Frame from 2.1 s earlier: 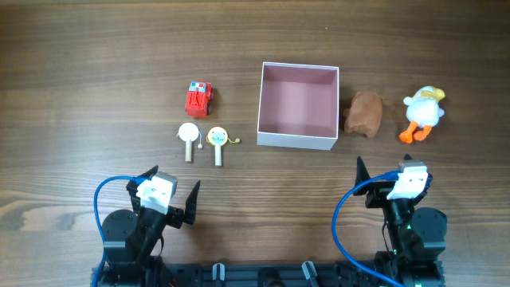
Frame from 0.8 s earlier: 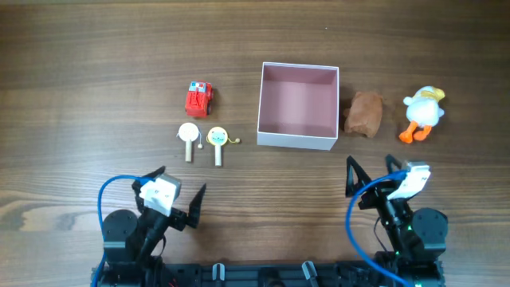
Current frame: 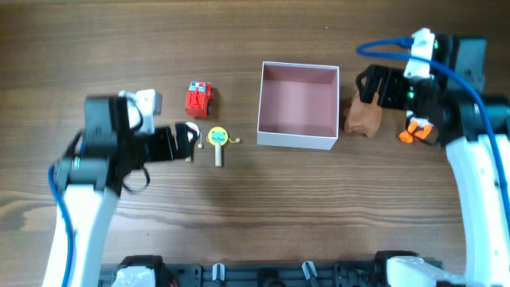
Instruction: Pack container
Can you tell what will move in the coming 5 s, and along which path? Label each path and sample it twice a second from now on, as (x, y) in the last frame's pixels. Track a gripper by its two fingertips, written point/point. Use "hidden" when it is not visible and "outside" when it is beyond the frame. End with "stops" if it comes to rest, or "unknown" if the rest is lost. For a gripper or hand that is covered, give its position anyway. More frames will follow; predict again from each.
brown plush animal: (364, 114) (365, 113) (368, 108) (305, 81) (282, 91) (278, 97) stops
white plush duck: (423, 113) (423, 113) (423, 113) (423, 113) (423, 113) (423, 113) (423, 113) (397, 101) (353, 80) (320, 95) (319, 102)
left gripper: (182, 124)/(184, 157) (188, 112)/(190, 142) stops
right gripper: (360, 81)/(390, 86) (358, 88)/(384, 92) (365, 96)/(383, 101) (300, 81)/(318, 84) (274, 92)/(292, 93) (351, 85)/(377, 91) (411, 88)/(441, 101) (387, 92)/(413, 103) (349, 83)/(369, 87) (313, 95)/(332, 98) (319, 87)/(342, 90)

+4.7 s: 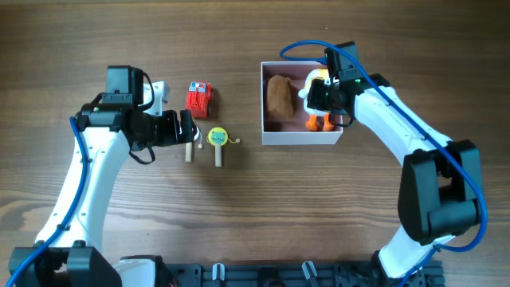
red toy truck: (199, 99) (199, 99) (199, 99) (199, 99) (198, 100) (198, 103) (239, 108) (280, 113) (295, 120) (300, 115) (302, 104)
left gripper: (188, 112)/(190, 142) (188, 112)/(190, 142) (181, 97)/(195, 117) (171, 76)/(201, 80) (180, 97)/(219, 100) (186, 102)/(210, 104) (231, 103)/(244, 113) (275, 105)/(277, 122) (294, 110)/(291, 130) (296, 105)/(294, 125) (297, 94)/(295, 114)
right gripper: (310, 97)/(329, 100) (324, 82)/(348, 85) (350, 81)/(377, 88) (383, 88)/(411, 100) stops

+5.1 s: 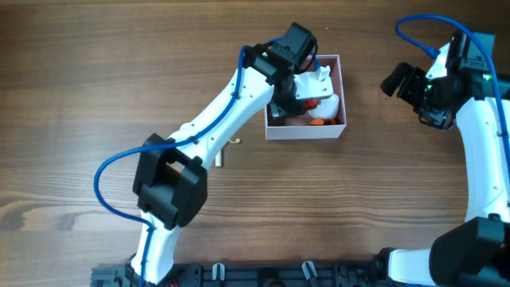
red toy truck: (301, 102) (292, 116) stops
yellow rattle drum: (218, 143) (218, 143) (218, 143) (218, 143) (220, 139) (242, 87) (292, 67) (298, 85) (298, 92) stops
white rattle drum: (189, 138) (189, 138) hidden (189, 138) (189, 138) (189, 138) hidden (189, 138) (189, 138) (189, 138) (192, 119)
left gripper: (296, 92)/(295, 112) (288, 102)/(290, 128) (267, 108)/(281, 138) (198, 131)/(232, 132) (212, 145)/(228, 145) (236, 98)/(246, 99) (286, 83)/(294, 83) (246, 78)/(267, 81) (214, 98)/(236, 100) (192, 134)/(208, 135) (188, 129)/(198, 129)

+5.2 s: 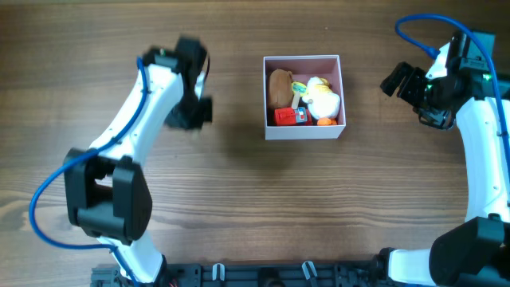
white rattle drum: (194, 109) (312, 56) hidden (301, 82) stops
left gripper: (190, 118)/(199, 118) (302, 82)/(312, 84) (277, 82)/(300, 86) (162, 69)/(195, 71) (155, 69)/(186, 69) (155, 69)/(186, 69) (155, 69)/(186, 69) (155, 69)/(186, 69) (155, 69)/(186, 69) (153, 65)/(186, 66) (135, 56)/(190, 58)
right gripper: (383, 88)/(411, 100) (383, 88)/(411, 100) (383, 88)/(411, 100) (383, 88)/(411, 100) (391, 84)/(428, 94) (382, 112)/(430, 116) (358, 162)/(407, 157) (347, 171)/(393, 160) stops

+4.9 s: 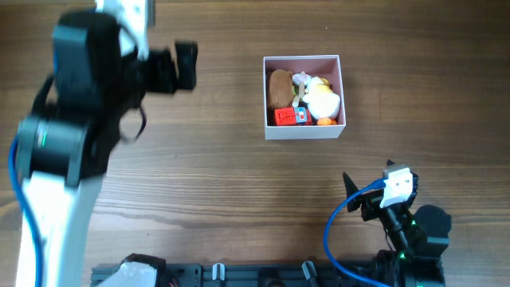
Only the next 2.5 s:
left gripper: (137, 44)/(191, 46) (121, 132)/(178, 136) (137, 158)/(187, 163) (144, 165)/(190, 171) stops

